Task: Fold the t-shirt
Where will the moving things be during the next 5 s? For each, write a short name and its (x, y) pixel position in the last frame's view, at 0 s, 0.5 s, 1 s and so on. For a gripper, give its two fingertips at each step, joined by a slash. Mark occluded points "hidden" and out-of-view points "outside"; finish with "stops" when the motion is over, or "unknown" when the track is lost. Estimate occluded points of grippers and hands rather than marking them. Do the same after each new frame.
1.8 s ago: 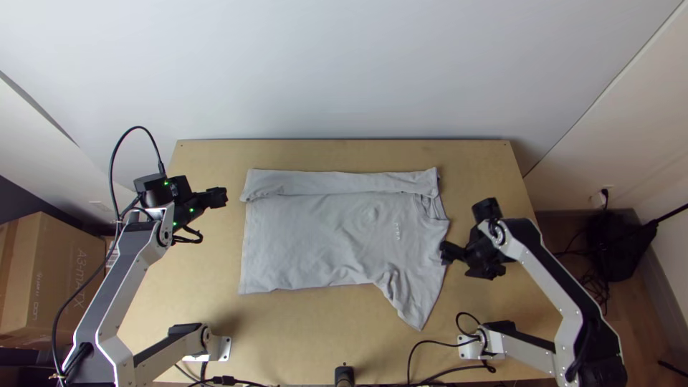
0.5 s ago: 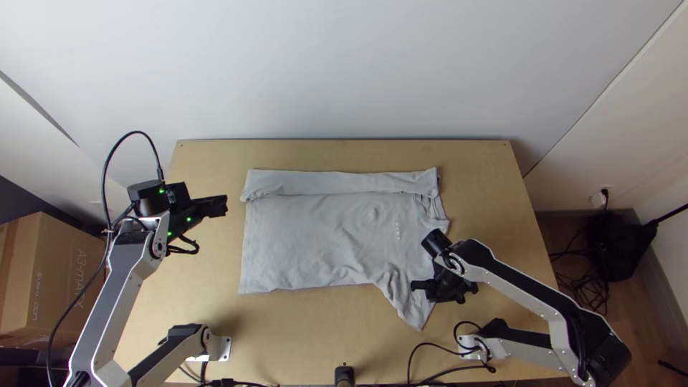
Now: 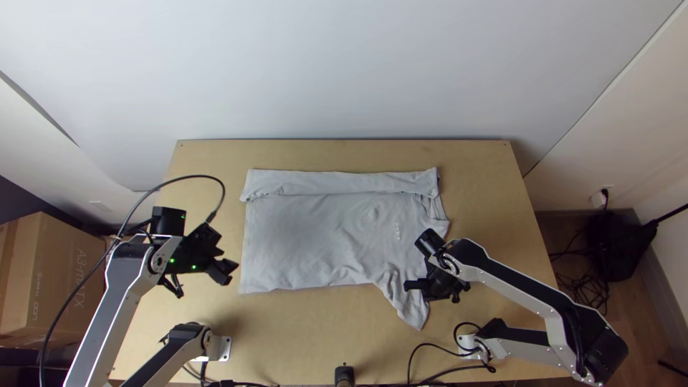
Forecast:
light grey t-shirt: (347, 234) (347, 234) (347, 234) (347, 234) (347, 234) (347, 232) (346, 227) (344, 217) (343, 207) (343, 201) (343, 199)
robot's left gripper: (222, 250)/(244, 270) (229, 281)/(243, 306) (235, 279)/(248, 302) (242, 281)/(255, 304) (233, 282)/(247, 303) (233, 282)/(233, 282) (232, 255)/(232, 255) (224, 218)/(240, 234) (230, 188)/(248, 205) (243, 178)/(243, 178) (249, 172)/(249, 172)
robot's right gripper: (409, 298)/(438, 298) (406, 296)/(436, 296) (406, 296)/(435, 295) (405, 295)/(435, 295) (410, 288)/(439, 291) (427, 278)/(456, 281) (426, 251)/(456, 254) (428, 227)/(458, 232) (424, 202)/(453, 208) (423, 174)/(451, 181) (418, 166)/(444, 174)

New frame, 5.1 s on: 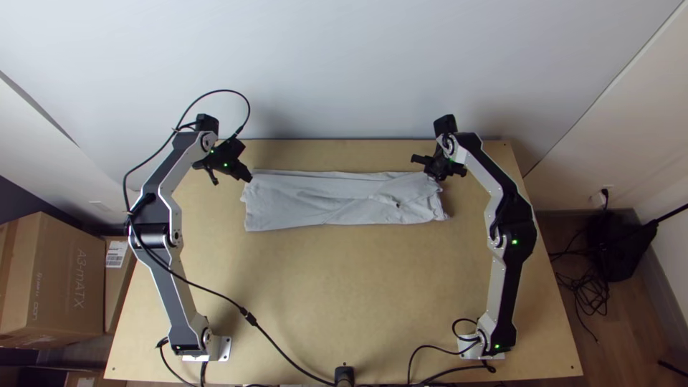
light grey t-shirt: (343, 199) (343, 199) (343, 199) (343, 199) (343, 199) (343, 199) (337, 199) (271, 204) (248, 204) (245, 201) (265, 199)
robot's left gripper: (242, 167)/(259, 180) (243, 167)/(262, 177) (224, 148)/(241, 150) (217, 180)/(227, 169) (233, 192)/(244, 182) (255, 193)/(268, 187) (251, 198)/(268, 193) (177, 208)/(197, 202) (132, 203)/(161, 203) (163, 167)/(194, 177) (218, 150)/(246, 166)
robot's right gripper: (418, 169)/(443, 176) (418, 170)/(442, 177) (428, 154)/(456, 163) (418, 139)/(439, 154) (418, 140)/(439, 156) (418, 140)/(439, 156) (417, 140)/(439, 156) (417, 147)/(439, 162) (417, 152)/(439, 167) (427, 160)/(449, 174) (436, 169)/(458, 183)

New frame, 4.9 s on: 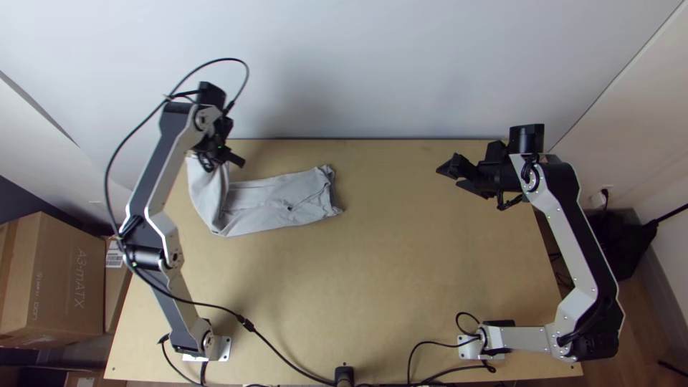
light grey t-shirt: (261, 199) (282, 199) (291, 199) stops
robot's left gripper: (204, 150)/(234, 166) (264, 156)/(289, 174) (307, 163)/(328, 184) (329, 148)/(353, 169) (264, 156)/(291, 169) (254, 177)/(279, 189) (271, 189)/(294, 204) (290, 196)/(312, 213) (278, 179)/(303, 192) (215, 148)/(247, 154) (190, 147)/(225, 150)
robot's right gripper: (435, 168)/(457, 182) (435, 180)/(457, 194) (423, 197)/(445, 209) (400, 210)/(422, 218) (372, 187)/(396, 192) (353, 173)/(378, 177) (354, 171)/(379, 176) (359, 169)/(384, 175) (350, 160)/(375, 167) (306, 171)/(330, 171) (306, 192)/(329, 192)

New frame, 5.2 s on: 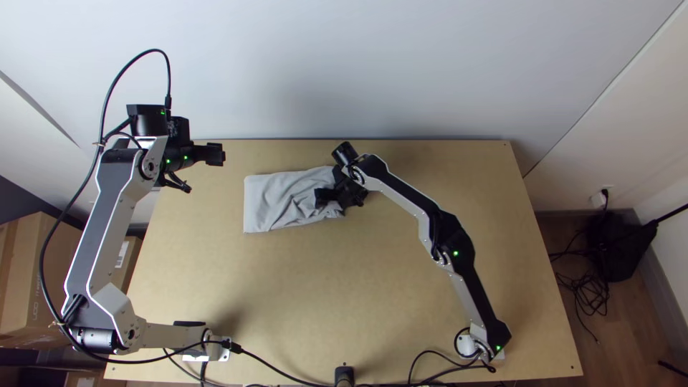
light grey t-shirt: (294, 199) (295, 199) (295, 199) (294, 199) (324, 188) (406, 169) (459, 167) stops
robot's left gripper: (190, 147)/(224, 150) (190, 147)/(224, 149) (179, 147)/(214, 149) (171, 150)/(206, 151) (170, 150)/(205, 151) (166, 148)/(202, 149) (174, 145)/(210, 147) (174, 144)/(210, 147) (167, 143)/(204, 145) (161, 143)/(199, 144) (150, 145)/(189, 145)
robot's right gripper: (314, 206)/(337, 206) (324, 209)/(348, 211) (324, 171)/(344, 184) (311, 183)/(329, 197) (338, 177)/(356, 189) (442, 154)/(453, 173) (484, 165)/(495, 184) (486, 184)/(508, 191) (498, 196)/(526, 192) (482, 164)/(512, 161) (485, 198)/(512, 196)

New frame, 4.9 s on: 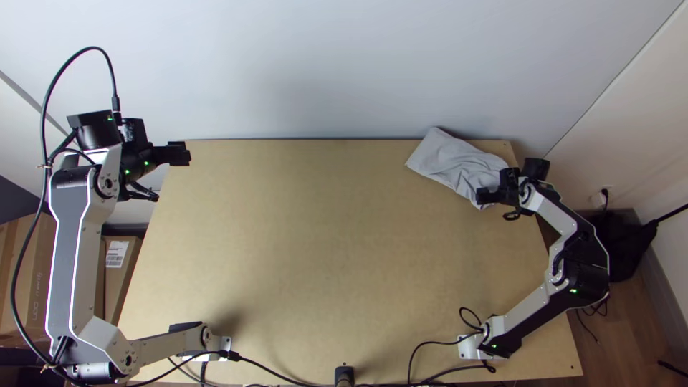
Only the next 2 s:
robot's left gripper: (150, 145)/(189, 145) (145, 141)/(185, 139) (100, 135)/(148, 130) (48, 195)/(108, 186) (92, 228)/(143, 220)
robot's right gripper: (479, 193)/(505, 191) (514, 187)/(548, 183) (553, 109)/(610, 104) (634, 152)/outside (556, 222)/(612, 229)

